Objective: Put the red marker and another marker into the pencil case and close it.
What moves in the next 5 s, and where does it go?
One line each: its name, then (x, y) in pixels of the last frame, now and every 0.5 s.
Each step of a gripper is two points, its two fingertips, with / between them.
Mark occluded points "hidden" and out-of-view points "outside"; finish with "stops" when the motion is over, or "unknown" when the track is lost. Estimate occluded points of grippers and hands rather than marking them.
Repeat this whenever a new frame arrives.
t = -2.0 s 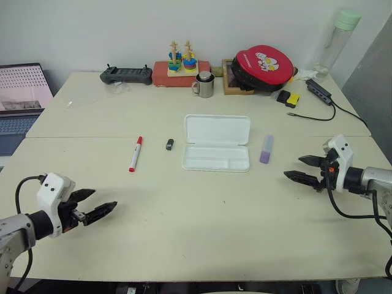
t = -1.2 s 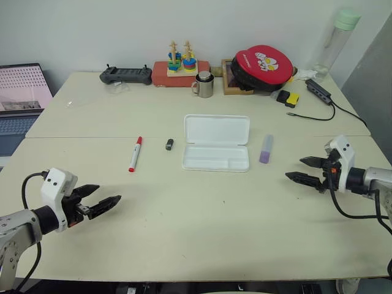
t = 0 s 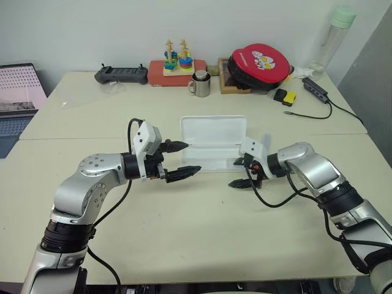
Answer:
white plastic pencil case: (213, 144) (213, 144) (215, 157) (204, 171) stops
red marker: hidden hidden hidden (130, 156) (130, 156) (129, 156) (129, 156) (141, 127) (196, 174) (201, 179) (203, 181)
left gripper: (189, 145)/(202, 167) (188, 145)/(200, 168) (170, 154)/(182, 176) (151, 153)/(168, 171) (118, 157)/(140, 166) (119, 163)/(138, 167) (126, 162)/(133, 163) (135, 137)/(142, 138) (186, 170)/(187, 178) (192, 175)/(194, 183) (208, 153)/(213, 176)
right gripper: (233, 164)/(228, 184) (227, 168)/(227, 174) (228, 182)/(227, 186) (220, 195)/(220, 203) (207, 159)/(204, 181) (205, 128)/(197, 156) (206, 125)/(197, 153) (222, 113)/(211, 140) (249, 124)/(238, 153) (247, 142)/(236, 170) (260, 138)/(245, 159)

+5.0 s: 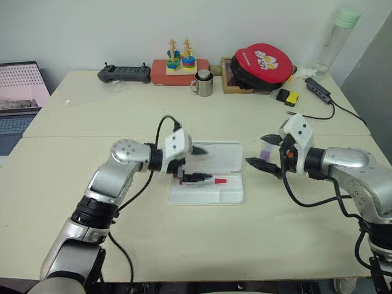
purple highlighter: (266, 149) (263, 147) (259, 145) (239, 158) (212, 174) (189, 190) (189, 198) stops
left gripper: (208, 153)/(213, 176) (220, 127)/(232, 153) (231, 111)/(246, 137) (207, 126)/(221, 152) (178, 145)/(190, 171) (156, 161)/(165, 186) (150, 156)/(163, 178) (131, 137)/(150, 150) (135, 140)/(156, 149) (151, 138)/(166, 149) (157, 140)/(165, 149)
right gripper: (260, 138)/(245, 159) (265, 142)/(252, 155) (265, 148)/(255, 153) (245, 158)/(239, 166) (220, 171)/(217, 182) (200, 183)/(198, 196) (196, 176)/(194, 196) (197, 129)/(189, 157) (212, 100)/(197, 125) stops

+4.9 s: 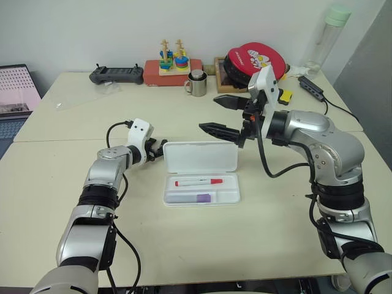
white plastic pencil case: (201, 174) (201, 174) (203, 172) (203, 172) (205, 172) (205, 172) (203, 172) (202, 173) (202, 175) (201, 182) (200, 189)
small black sharpener: (163, 145) (160, 143) (206, 139) (226, 174) (228, 193) (227, 193) (225, 193) (224, 194) (225, 194) hidden hidden
left gripper: (157, 140)/(166, 149) (157, 141)/(163, 145) (205, 137)/(207, 141) (226, 171)/(227, 177) (227, 190)/(230, 197) (228, 187)/(231, 199) (211, 172)/(217, 192) (170, 156)/(183, 178) (149, 155)/(164, 175) (151, 158)/(164, 180) (153, 162)/(165, 185)
right gripper: (213, 99)/(198, 125) (214, 101)/(199, 126) (232, 112)/(221, 141) (243, 144)/(233, 175) (242, 161)/(233, 191) (243, 163)/(234, 193) (241, 142)/(230, 169) (227, 119)/(221, 131) (219, 128)/(218, 131) (219, 154)/(218, 156) (219, 179)/(219, 182)

